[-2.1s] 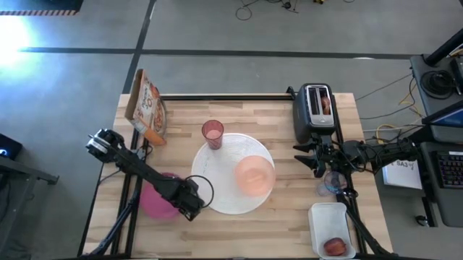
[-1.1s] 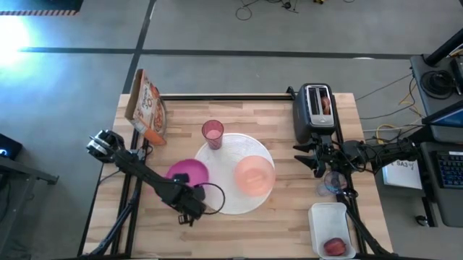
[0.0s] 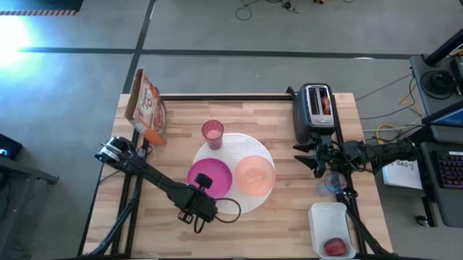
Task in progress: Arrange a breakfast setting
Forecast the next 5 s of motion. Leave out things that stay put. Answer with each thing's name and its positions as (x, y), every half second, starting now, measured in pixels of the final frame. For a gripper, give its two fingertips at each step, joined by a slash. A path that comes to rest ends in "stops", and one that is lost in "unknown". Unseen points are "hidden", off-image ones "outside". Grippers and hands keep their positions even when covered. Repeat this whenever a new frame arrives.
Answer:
robot's left gripper: (200, 197)/(200, 198) (200, 193)/(199, 196) (194, 187)/(192, 193) (196, 181)/(195, 188) (194, 179)/(192, 186) (191, 173)/(190, 180) (191, 162)/(192, 168) stops
robot's right gripper: (295, 157)/(294, 148) (295, 157)/(294, 148) (295, 157)/(294, 148) (295, 157)/(294, 148) (295, 157)/(294, 148) (295, 156)/(294, 148) (297, 154)/(295, 147) (303, 137)/(301, 133) (308, 130)/(306, 126) (300, 137)/(305, 136) (307, 150)/(316, 150)

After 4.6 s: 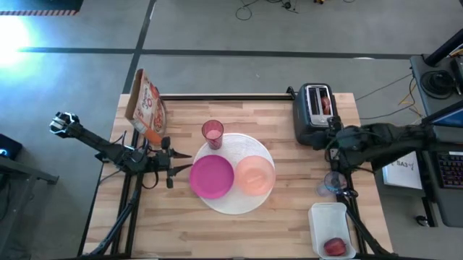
clear plastic cup: (331, 184) (331, 184) (331, 184) hidden hidden hidden hidden hidden (329, 183) (315, 174) (299, 157)
metal spoon: (339, 191) (339, 191) (339, 191) (339, 191) (339, 191) (339, 191) (340, 191) (340, 190) (339, 188) (324, 176) (306, 158)
robot's left gripper: (192, 157)/(193, 164) (193, 161)/(193, 167) (189, 162)/(189, 168) stops
robot's right gripper: (299, 139)/(305, 138) (307, 154)/(317, 154) (311, 173)/(322, 174) (318, 189)/(330, 190) (324, 185)/(335, 185) (320, 188)/(330, 188) (321, 190)/(325, 189) (323, 189)/(323, 189) (317, 189)/(317, 189) (301, 179)/(301, 179) (286, 162)/(286, 162)

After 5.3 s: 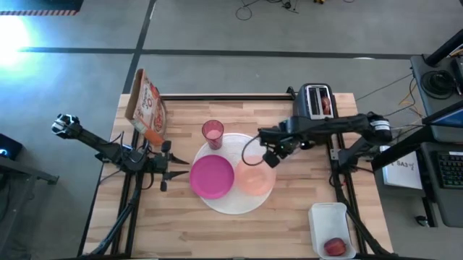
clear plastic cup: (291, 146) (273, 128) hidden hidden hidden hidden hidden (246, 105) stops
metal spoon: (298, 147) (281, 130) (267, 119) (257, 109) (255, 104) (255, 104) hidden (253, 101) stops
robot's right gripper: (280, 153)/(280, 153) (265, 139)/(265, 139) (252, 126)/(252, 126) (246, 115)/(246, 115) (248, 110)/(248, 110) (248, 110)/(248, 109) (247, 111)/(248, 108) (245, 105)/(247, 102) (248, 100)/(249, 97) (263, 105)/(266, 102) (271, 151)/(274, 149)

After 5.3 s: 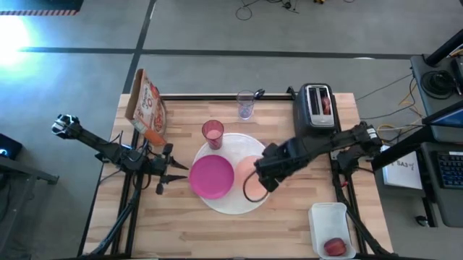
robot's right gripper: (280, 172)/(282, 170) (282, 174)/(285, 170) (279, 160)/(282, 156) (278, 161)/(279, 157) (281, 159)/(281, 156) (283, 160)/(283, 157) (283, 158)/(284, 155) (283, 158)/(284, 155) (287, 148)/(288, 145) (296, 136)/(297, 134) (303, 129)/(304, 127)

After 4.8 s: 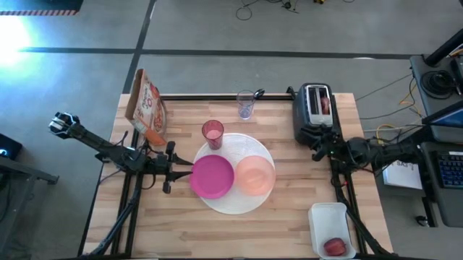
robot's left gripper: (194, 165)/(194, 172) (194, 165)/(194, 172) (194, 165)/(194, 171) (195, 164)/(194, 170) (202, 152)/(204, 157) (189, 147)/(198, 155) (167, 145)/(182, 154) (156, 152)/(171, 158) (147, 157)/(164, 157) (146, 148)/(163, 145) (148, 140)/(164, 138)

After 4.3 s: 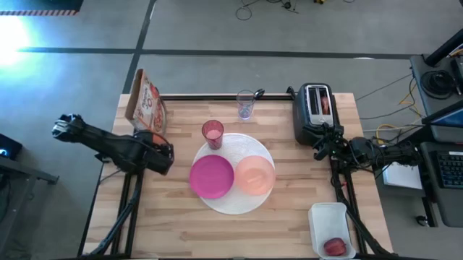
orange and white cereal box: (146, 108) (146, 108) (146, 108) (147, 107) (148, 106) (150, 106) (153, 105) (158, 105) (165, 108) (173, 113) (181, 126)
robot's left gripper: (147, 151)/(164, 149) (148, 139)/(164, 137) (147, 143)/(163, 141) (145, 135)/(161, 132) (143, 123)/(159, 121) (152, 119)/(167, 118) (154, 117)/(160, 117) (160, 117)/(160, 117) (165, 110)/(165, 110) (167, 112)/(167, 112) (170, 119)/(170, 119)

